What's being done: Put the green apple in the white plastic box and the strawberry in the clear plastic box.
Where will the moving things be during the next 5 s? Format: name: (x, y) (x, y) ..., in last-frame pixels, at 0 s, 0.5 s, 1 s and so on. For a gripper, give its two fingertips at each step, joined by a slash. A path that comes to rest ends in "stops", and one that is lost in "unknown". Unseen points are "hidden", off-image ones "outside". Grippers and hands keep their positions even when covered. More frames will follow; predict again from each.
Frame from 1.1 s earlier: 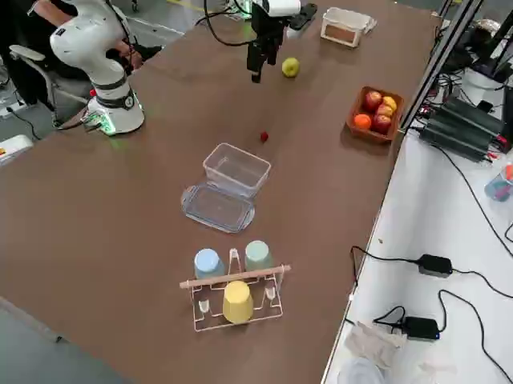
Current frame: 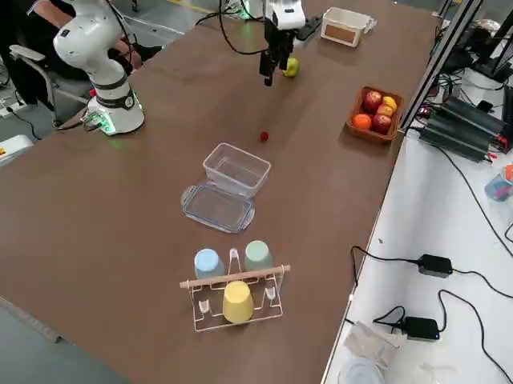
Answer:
green apple: (290, 67) (290, 67) (290, 67) (290, 67) (290, 67) (290, 67) (290, 67) (290, 66) (295, 60) (313, 43) (334, 23)
robot's left gripper: outside outside (309, 18)/(312, 11) (296, 45)/(298, 38) (293, 61)/(295, 53) (288, 62)/(291, 54) (293, 65)/(295, 57) (291, 68)/(292, 60) (293, 66)/(294, 57) (334, 14)/(332, 5) outside
robot's right gripper: (269, 85)/(283, 71) (270, 122)/(282, 107) (270, 143)/(282, 129) (260, 143)/(272, 129) (257, 141)/(268, 128) (258, 141)/(269, 128) (259, 141)/(270, 128) (258, 141)/(269, 129) (259, 142)/(267, 133) stops

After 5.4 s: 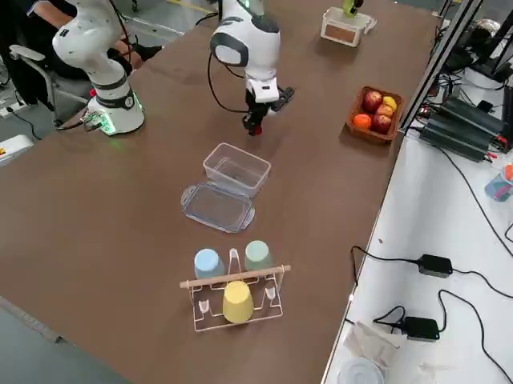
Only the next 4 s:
green apple: (350, 7) (347, 19) hidden hidden hidden hidden hidden hidden hidden
red strawberry: (257, 130) (246, 150) (242, 165) (241, 176) (241, 180) stops
robot's left gripper: (352, 10)/(350, 2) (349, 17)/(347, 9) (352, 10)/(351, 0) outside outside outside outside outside outside
robot's right gripper: (253, 136)/(258, 130) (239, 155)/(243, 148) (238, 175)/(242, 168) (237, 180)/(242, 172) (237, 181)/(242, 172) (232, 172)/(242, 156) (247, 145)/(261, 128) (261, 108)/(276, 93) (250, 78)/(268, 62)

